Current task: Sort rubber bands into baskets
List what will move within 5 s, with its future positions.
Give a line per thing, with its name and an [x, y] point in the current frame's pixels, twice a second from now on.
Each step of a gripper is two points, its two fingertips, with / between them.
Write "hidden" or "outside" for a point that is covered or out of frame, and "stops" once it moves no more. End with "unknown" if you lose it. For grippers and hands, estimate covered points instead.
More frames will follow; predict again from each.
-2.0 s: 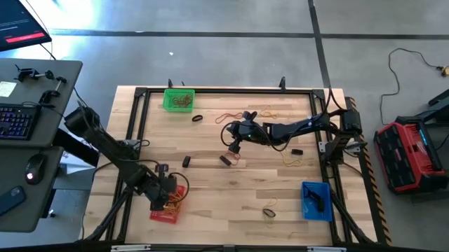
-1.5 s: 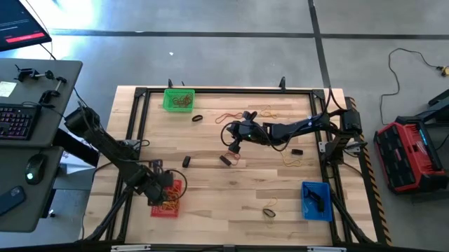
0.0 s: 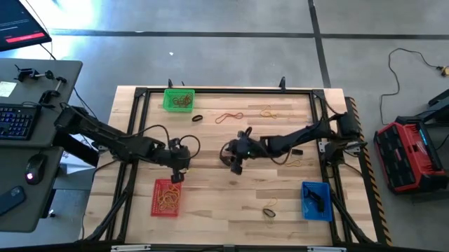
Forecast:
robot's left gripper: [189, 163]/[189, 164] [199, 163]/[199, 163] [202, 156]/[202, 156] stops
robot's right gripper: [224, 156]/[225, 150] [226, 163]/[229, 157] [227, 164]/[228, 161] [236, 166]/[236, 166] [231, 168]/[232, 162] [228, 164]/[231, 157] [229, 161]/[229, 160] [254, 173]/[254, 173] [298, 192]/[298, 192] [312, 198]/[312, 198] [311, 199]/[314, 195]

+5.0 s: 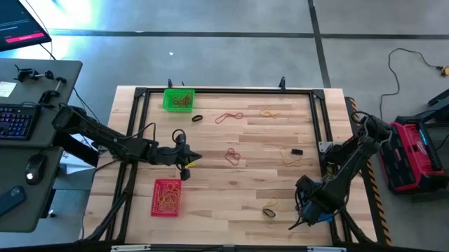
yellow rubber band: [290, 158] [290, 158] [290, 158] hidden hidden hidden hidden hidden hidden hidden [242, 161]
robot's right gripper: [311, 199]/[314, 195] [311, 196]/[315, 191] [286, 180]/[287, 179] [249, 165]/[249, 165] [253, 167]/[253, 166] [271, 164]/[273, 160] [281, 160]/[284, 156] [283, 162]/[286, 158] [272, 160]/[272, 160] [246, 161]/[246, 161] [239, 156]/[239, 156]

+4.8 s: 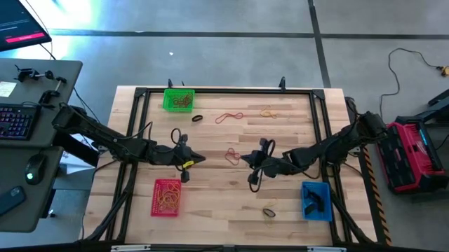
yellow rubber band: [243, 162] [241, 161] [238, 160] [237, 160] [237, 160] [236, 160] [234, 162] [232, 165] [231, 166] [230, 167] [225, 164]
robot's left gripper: [206, 158]/[206, 159] [212, 162]/[212, 167] [215, 162]/[215, 168] [215, 162]/[215, 168] [216, 161]/[216, 167] [216, 162]/[216, 168] [217, 156]/[218, 166] [220, 156]/[220, 165] [231, 160]/[231, 167] [231, 164]/[231, 164] [221, 158]/[221, 158]
robot's right gripper: [241, 157]/[241, 157] [236, 155]/[236, 155] [236, 155]/[236, 155] [236, 156]/[236, 156] [236, 155]/[236, 155] [235, 156]/[235, 156] [233, 159]/[233, 159] [232, 162]/[232, 162] stops

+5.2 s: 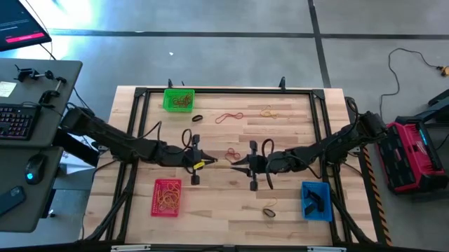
yellow rubber band: [222, 163] [200, 184] [182, 190] [168, 194] [164, 196] [163, 196] [169, 197] stops
robot's left gripper: [218, 160]/[218, 160] [203, 180]/[203, 180] [177, 198]/[177, 198] [164, 188]/[164, 188] [157, 195]/[157, 195] [160, 194]/[160, 194] [167, 197]/[167, 197] [169, 194]/[169, 198] [165, 196]/[164, 203] [164, 196]/[163, 203] [175, 184]/[174, 191]

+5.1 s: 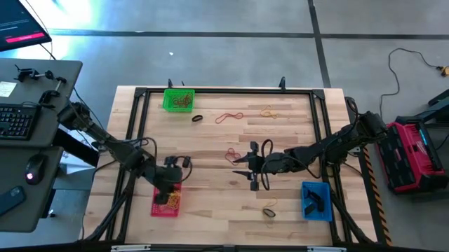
black rubber band: hidden hidden hidden hidden hidden [297, 152] hidden hidden hidden hidden [309, 200]
robot's left gripper: [181, 184]/[180, 189] [199, 185]/[199, 185] [204, 177]/[204, 177] [203, 174]/[203, 174] [203, 174]/[203, 174] [203, 174]/[203, 174] [204, 173]/[204, 173] [203, 173]/[203, 173] [204, 172]/[204, 172] stops
robot's right gripper: [233, 171]/[233, 162] [240, 172]/[241, 165] [278, 164]/[279, 156] [295, 154]/[298, 148] [294, 155]/[296, 151] [294, 159]/[294, 159] [295, 180]/[295, 180] [313, 205]/[313, 205] [313, 206]/[316, 202] [289, 189]/[292, 182] [249, 168]/[251, 161]

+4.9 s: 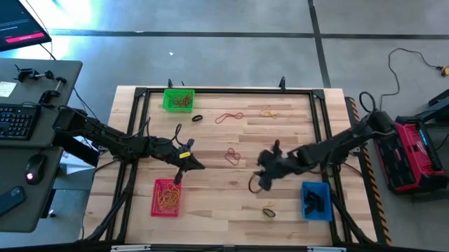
red rubber band: [232, 156] [232, 156] [232, 156] [232, 156] [231, 156] [227, 158] [223, 162] [221, 163] [218, 159] [206, 136] [193, 114]
robot's left gripper: [205, 169]/[205, 169] [205, 167]/[205, 167] [206, 166]/[206, 166] [207, 162]/[207, 163] [209, 162]/[209, 165] [212, 158]/[212, 162] [220, 160]/[219, 167] [220, 159]/[219, 167] [217, 157]/[217, 157] [201, 121]/[201, 122] [181, 92]/[181, 92]
robot's right gripper: [255, 173]/[258, 166] [239, 160]/[244, 152] [240, 157]/[243, 153] [236, 155]/[236, 155] [234, 159]/[237, 152] [229, 155]/[229, 155] [222, 163]/[222, 163] [221, 163]/[221, 163] [221, 164]/[222, 163] [222, 161]/[225, 153] [223, 161]/[226, 153]

